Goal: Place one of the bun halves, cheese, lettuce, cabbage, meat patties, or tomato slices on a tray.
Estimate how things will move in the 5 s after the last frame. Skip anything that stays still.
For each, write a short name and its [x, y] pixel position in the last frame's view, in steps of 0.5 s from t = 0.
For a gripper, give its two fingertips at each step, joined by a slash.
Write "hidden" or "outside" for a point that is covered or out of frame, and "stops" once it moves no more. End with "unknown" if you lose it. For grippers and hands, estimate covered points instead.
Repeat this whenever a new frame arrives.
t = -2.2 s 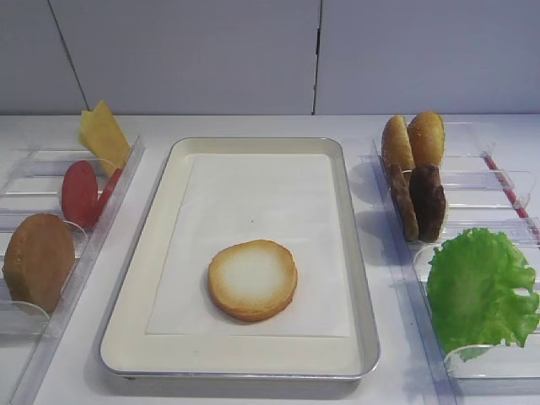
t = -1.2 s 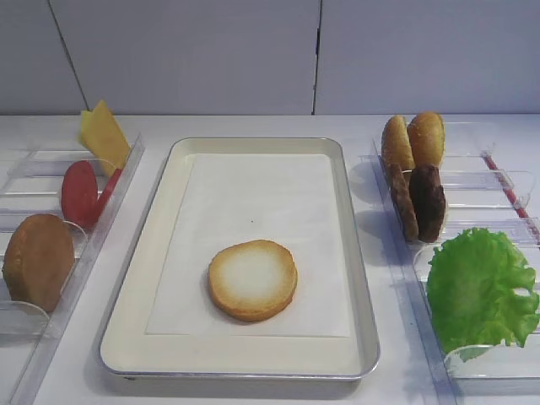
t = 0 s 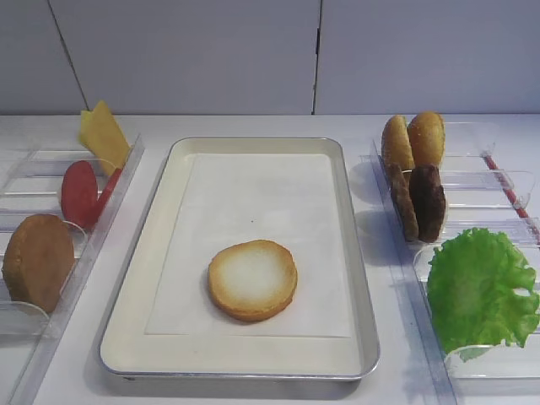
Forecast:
green lettuce leaf: [468, 291] [468, 291] [468, 291] [468, 291] [468, 291] [468, 289] [472, 287] [459, 263] [449, 201] [349, 203] [221, 248]
robot's right gripper: outside [500, 234]/outside [465, 243]/[515, 258] [453, 250]/[498, 263] [461, 251]/[499, 259] [477, 248]/[482, 249] [482, 249]/[485, 250] [480, 207]/[483, 208] [481, 105]/[483, 107] [362, 162]/[365, 162] [211, 205]/[215, 204]

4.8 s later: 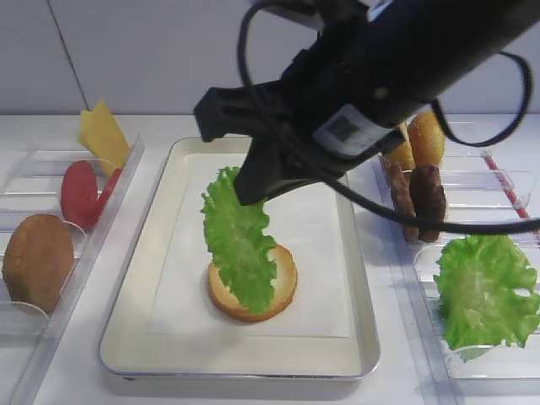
green lettuce leaf: [240, 239] [181, 266] [209, 291] [236, 274] [248, 269] [236, 274] [215, 282] [228, 281] [242, 277] [251, 275] [255, 276]
robot's right gripper: [238, 194]/[242, 194] [168, 230]/[172, 229] [204, 251]/[208, 250] [244, 235]/[247, 234] [265, 233]/[268, 232] [237, 240]/[240, 240] [171, 248]/[174, 248] [229, 243]/[232, 242] [253, 241]/[256, 240] [262, 237]/[265, 236] [239, 248]/[287, 225]

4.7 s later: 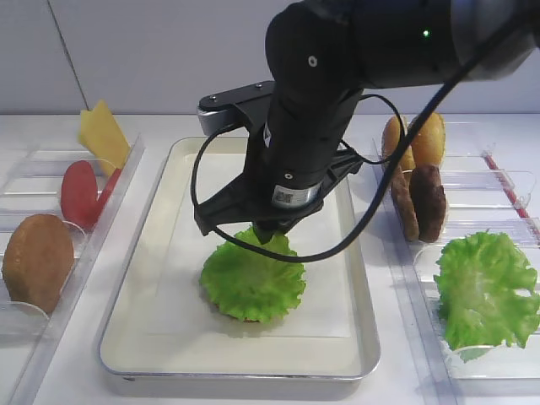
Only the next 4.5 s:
robot's right gripper: [255, 240]/[270, 234] [248, 244]/[298, 218] [307, 141]/[364, 106] [477, 18]/outside outside outside outside outside outside outside

